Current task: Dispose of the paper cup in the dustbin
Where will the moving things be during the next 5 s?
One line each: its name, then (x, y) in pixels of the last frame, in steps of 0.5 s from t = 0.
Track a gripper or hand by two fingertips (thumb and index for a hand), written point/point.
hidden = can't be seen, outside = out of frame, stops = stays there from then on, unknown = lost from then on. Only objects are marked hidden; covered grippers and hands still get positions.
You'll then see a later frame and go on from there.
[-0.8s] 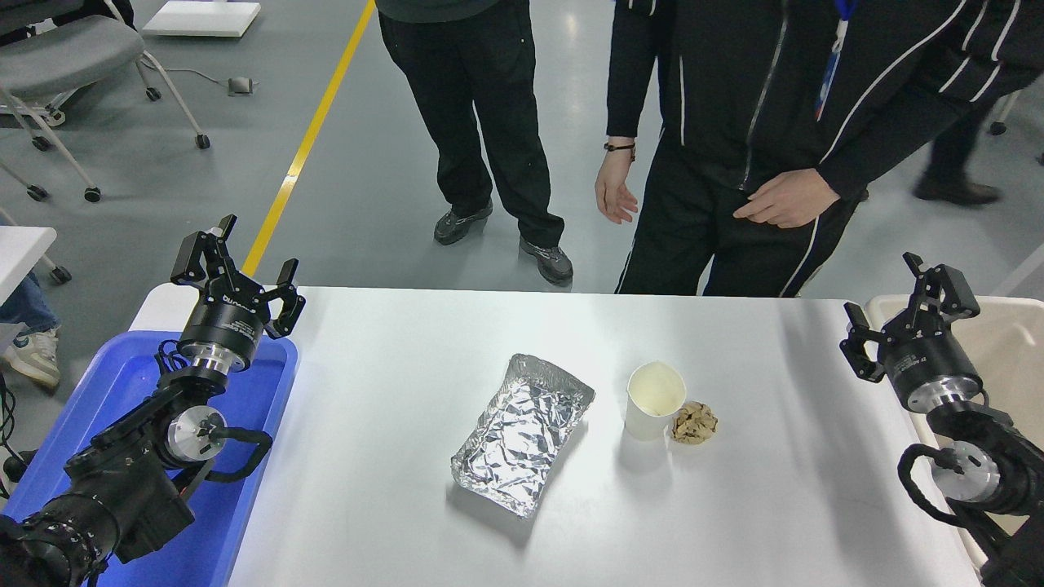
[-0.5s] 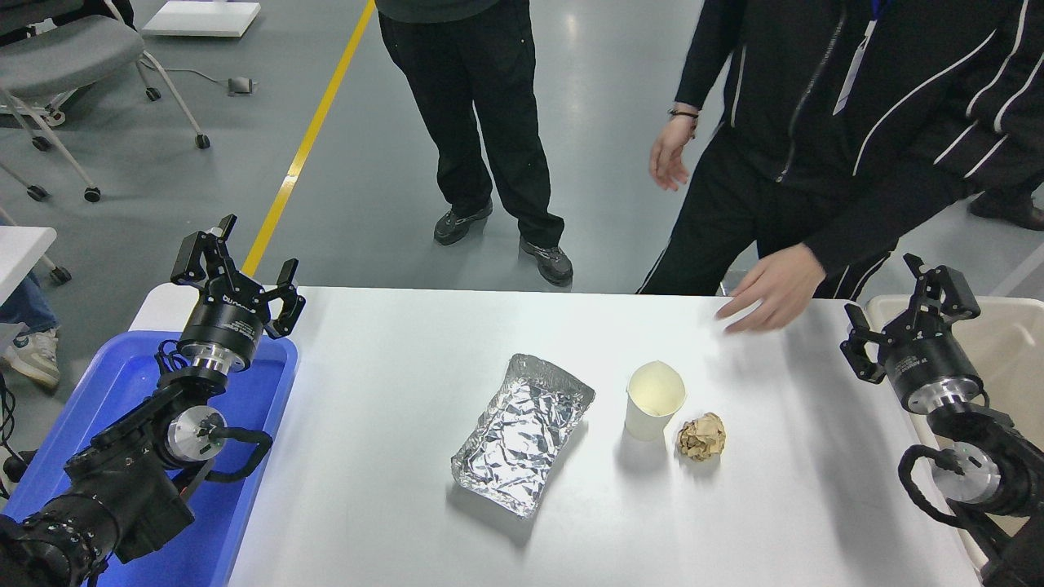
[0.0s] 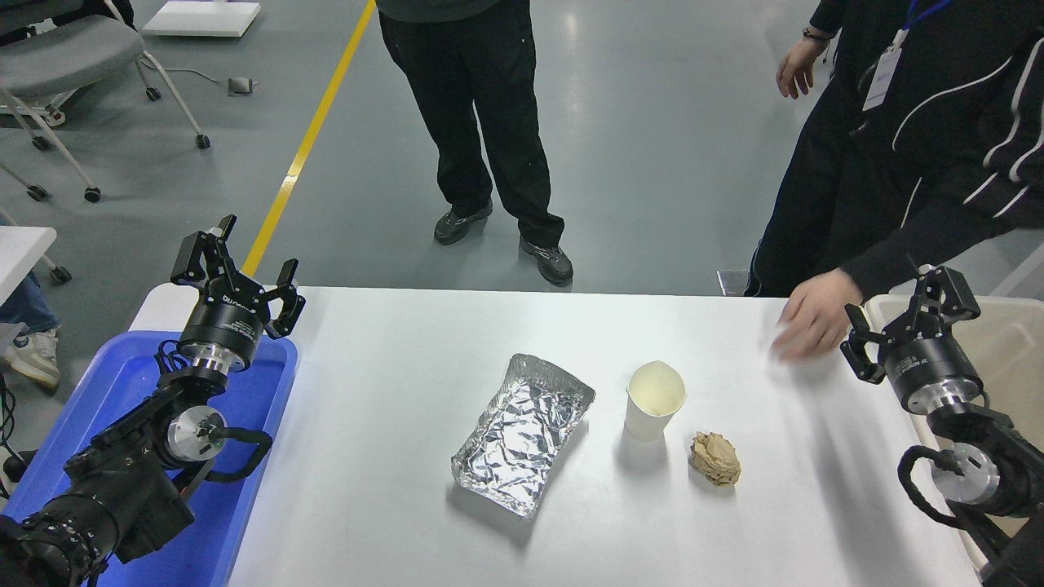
robot's right gripper: (912, 253)/(856, 298) (945, 244)/(884, 287) (958, 242)/(895, 285) (959, 230)/(895, 273) (938, 172)/(892, 226) (799, 179)/(824, 219) (702, 287)/(749, 277) (663, 369)/(705, 339) (646, 384)/(692, 363) (656, 392)/(680, 383) (667, 395)/(667, 395)

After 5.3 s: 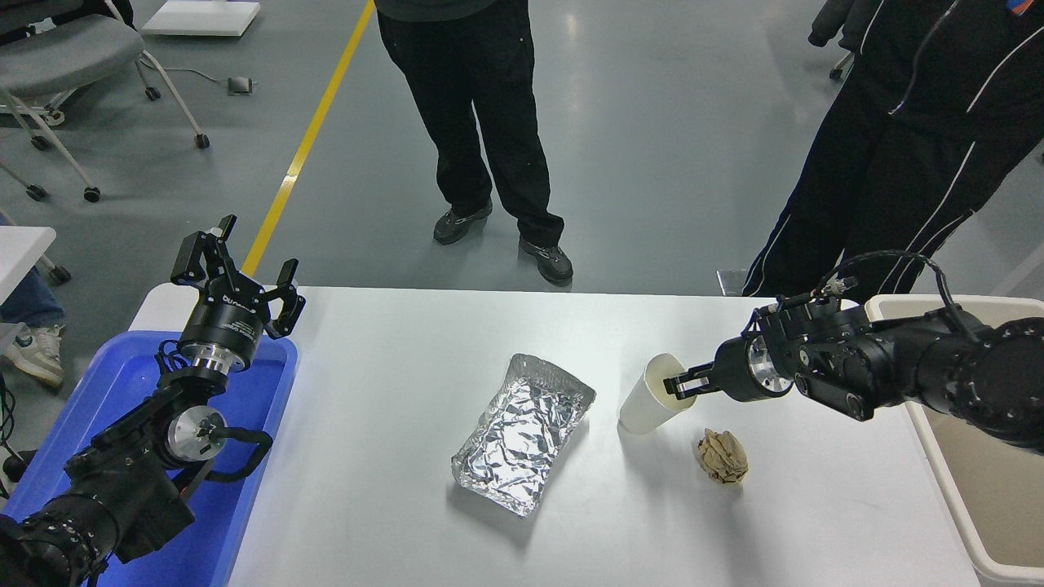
white paper cup: (656, 395) (678, 319) (731, 214) (850, 193) (1015, 197) hidden hidden (1025, 420) (1020, 424) hidden hidden
hand of person in grey top: outside outside outside outside (372, 16)/(370, 36) (372, 5)/(370, 15) outside outside outside outside outside
robot's right gripper: (663, 391)/(663, 391) (680, 332)/(680, 332) (741, 217)/(741, 217) (821, 183)/(821, 183) outside outside outside outside (1029, 400)/outside (1039, 302)/outside outside

